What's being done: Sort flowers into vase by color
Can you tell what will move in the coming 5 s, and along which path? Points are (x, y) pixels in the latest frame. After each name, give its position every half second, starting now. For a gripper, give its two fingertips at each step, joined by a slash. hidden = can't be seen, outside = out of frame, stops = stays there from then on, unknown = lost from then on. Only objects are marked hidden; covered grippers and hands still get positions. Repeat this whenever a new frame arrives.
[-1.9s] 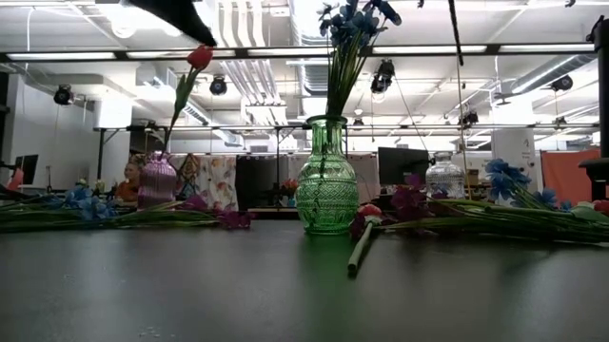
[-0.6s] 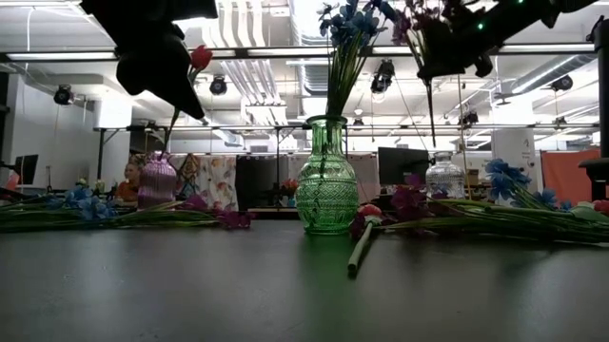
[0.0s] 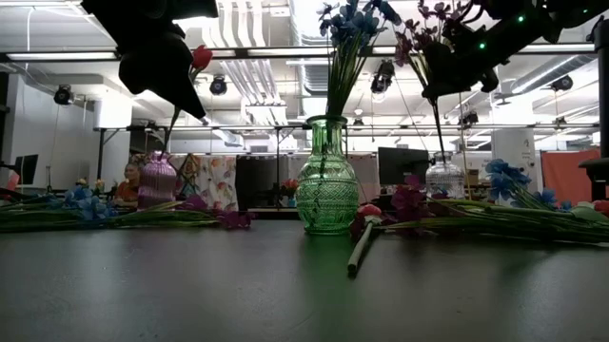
purple flower bunch: (432, 68) (430, 116) stops
blue flower bunch: (50, 212) (50, 212) (50, 212) (50, 212) (50, 212) (50, 212) (51, 212) (59, 212) (64, 212) (67, 212) (69, 211)
purple flower bunch: (176, 216) (176, 216) (176, 216) (176, 216) (176, 216) (176, 216) (177, 216) (182, 216) (186, 217) stops
left gripper: (201, 119)/(206, 115) (201, 119)/(206, 115) (151, 135)/(156, 132) (101, 152)/(106, 148) (59, 182)/(70, 173) (17, 212)/(33, 197) (3, 229)/(19, 214) (17, 235)/(26, 227) outside outside outside
right gripper: (422, 93)/(427, 98) (421, 99)/(439, 105) (433, 103)/(451, 113) (446, 107)/(463, 121) (445, 105)/(463, 121) stops

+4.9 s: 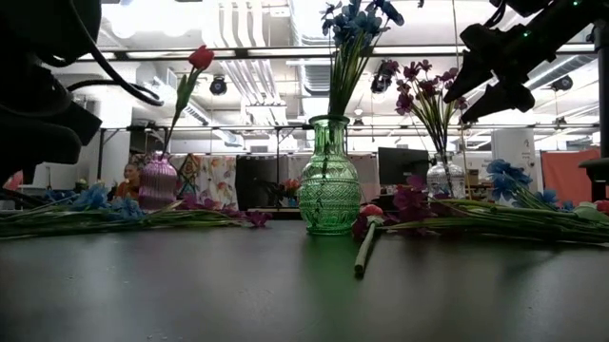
blue flower bunch: (69, 212) (73, 210) (90, 185) (156, 132) (138, 166) (120, 200) (106, 218) (93, 209) hidden hidden (256, 6)
purple flower bunch: (188, 217) (197, 219) (202, 220) stops
right gripper: (443, 101)/(462, 120) (443, 100)/(460, 119) (447, 84)/(459, 106) (455, 42)/(457, 72) (448, 37)/(451, 57) (441, 32)/(445, 42) (437, 29)/(441, 33) (438, 26)/(442, 30) (445, 14)/(449, 18) outside outside

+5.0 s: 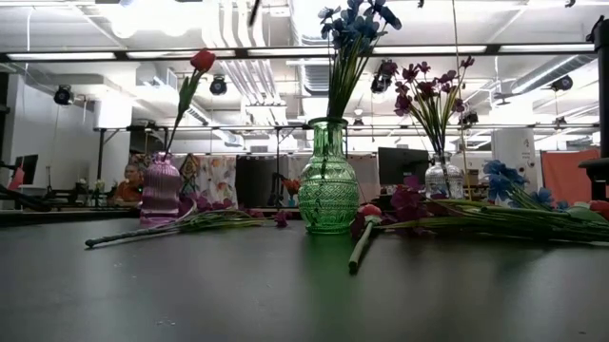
blue flower bunch: (256, 6) (285, 8) (293, 7) (285, 6) (304, 6) (324, 7) (335, 8) (326, 13) (325, 16) (324, 21) (323, 32)

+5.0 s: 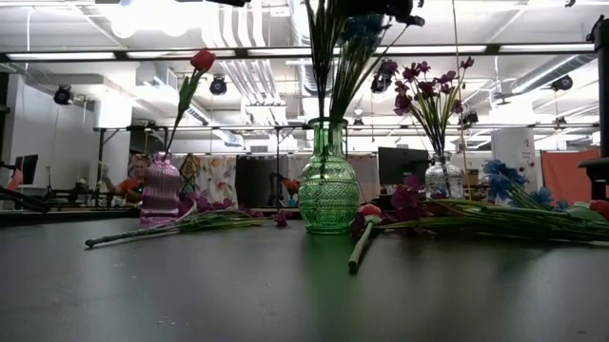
blue flower bunch: (323, 32) (321, 41) (320, 50) (319, 59) stops
blue flower bunch: (355, 68) (360, 66) (366, 65) (371, 63) (369, 61) (357, 61) (353, 62) (354, 64) (358, 63) (360, 61) (354, 56)
left gripper: outside outside outside (212, 25)/(218, 3) (163, 110)/(171, 88) (159, 120)/(167, 98) (168, 110)/(177, 89) (179, 99)/(189, 79) (183, 99)/(195, 81) (184, 105)/(197, 88) outside

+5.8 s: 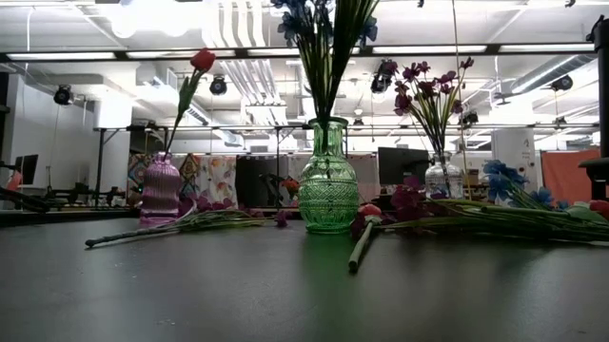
blue flower bunch: (318, 57) (313, 58) (309, 58) stops
blue flower bunch: (344, 48) (342, 49) (340, 51) (338, 52) (340, 56) stops
left gripper: outside outside outside outside outside outside outside (122, 100)/(141, 93) (139, 133)/(146, 126) (167, 190)/(154, 181) (188, 234)/(163, 225)

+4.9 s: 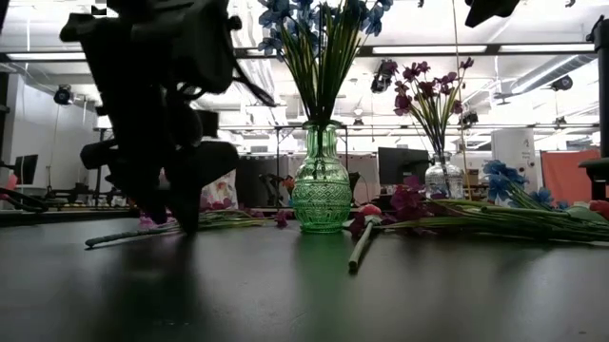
purple flower bunch: (202, 220) (204, 220) (205, 196) (232, 91) (252, 17) hidden hidden hidden hidden hidden hidden
left gripper: (190, 235)/(161, 224) (179, 234)/(171, 229) (153, 195)/(148, 191) outside outside outside outside outside outside outside outside

